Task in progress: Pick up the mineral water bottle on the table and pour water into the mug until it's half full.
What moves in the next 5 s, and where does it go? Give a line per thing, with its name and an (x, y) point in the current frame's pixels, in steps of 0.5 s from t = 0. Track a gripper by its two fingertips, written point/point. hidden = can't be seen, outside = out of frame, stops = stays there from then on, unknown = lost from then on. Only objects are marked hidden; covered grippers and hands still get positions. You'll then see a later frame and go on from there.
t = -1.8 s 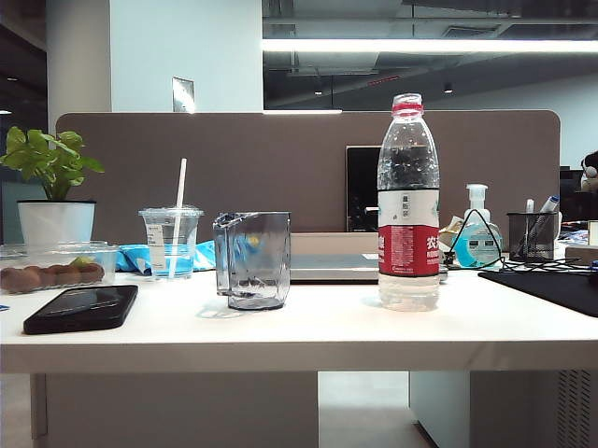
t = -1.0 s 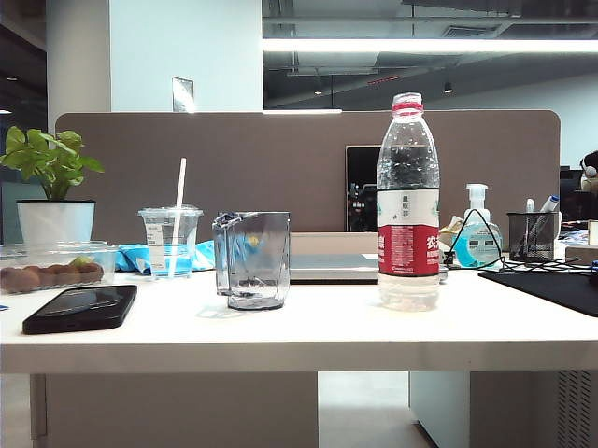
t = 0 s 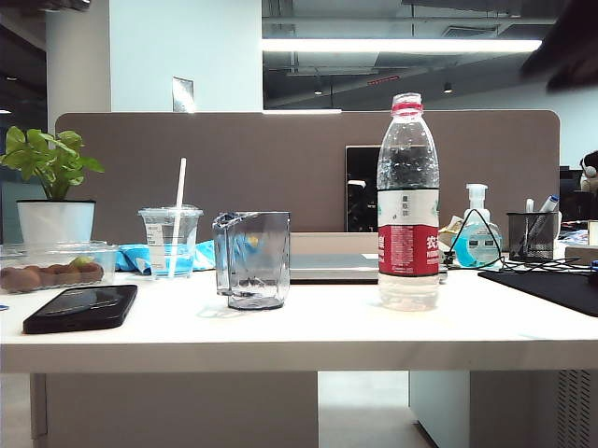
clear water bottle with red label: (408, 205) (408, 205) (408, 205) (407, 205) (405, 194) (394, 182) (378, 185) (374, 186) (370, 187) (370, 185) (368, 180)
robot's left gripper: (86, 5)/(86, 5) (94, 33)/(94, 33) (87, 45)/(87, 45) (72, 60)/(72, 60) stops
robot's right gripper: (527, 69)/(554, 82) (461, 179)/(514, 184) (401, 214)/(462, 218) (370, 218)/(425, 221) (380, 226)/(410, 219) (378, 205)/(396, 178) (385, 213)/(389, 179) (389, 218)/(386, 184) (384, 210)/(379, 176) (387, 205)/(376, 172) (385, 196)/(374, 162)

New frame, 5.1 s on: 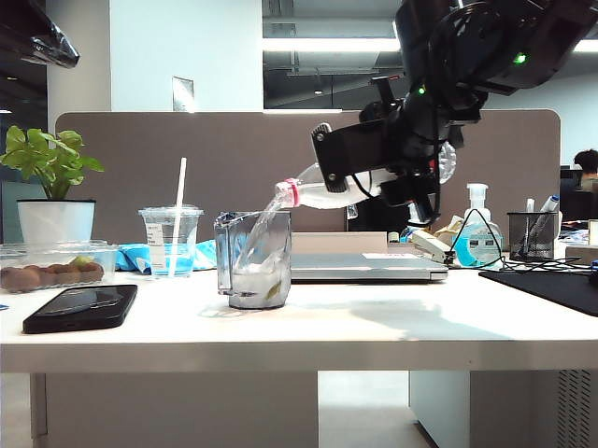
clear water bottle with red label: (367, 178) (360, 175) (360, 171) (365, 173) (362, 194) (358, 204) stops
robot's left gripper: (72, 60)/(72, 60) (72, 60)/(72, 60) (72, 60)/(72, 60) (72, 59)/(72, 59) (72, 59)/(72, 59) (72, 59)/(72, 59) (68, 43)/(68, 43) outside outside stops
robot's right gripper: (384, 195)/(372, 161) (376, 191)/(365, 157) (375, 192)/(369, 157) (358, 201)/(384, 179) (343, 209)/(378, 207) (321, 227)/(380, 228) (350, 211)/(412, 211) (465, 138)/(466, 138) (505, 113)/(507, 113) (504, 118)/(505, 119) outside

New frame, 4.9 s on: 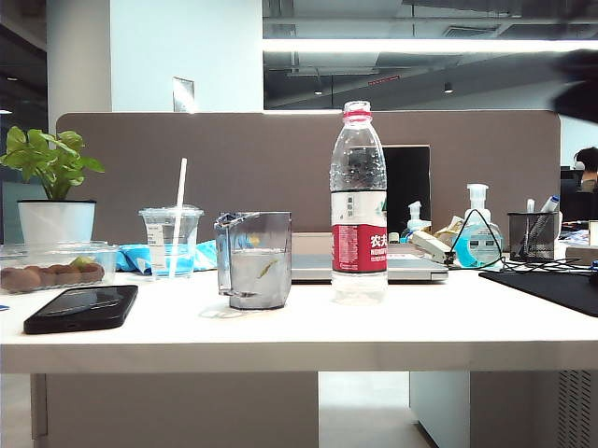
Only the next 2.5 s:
robot's right gripper: (559, 105)/(561, 105) outside outside stops

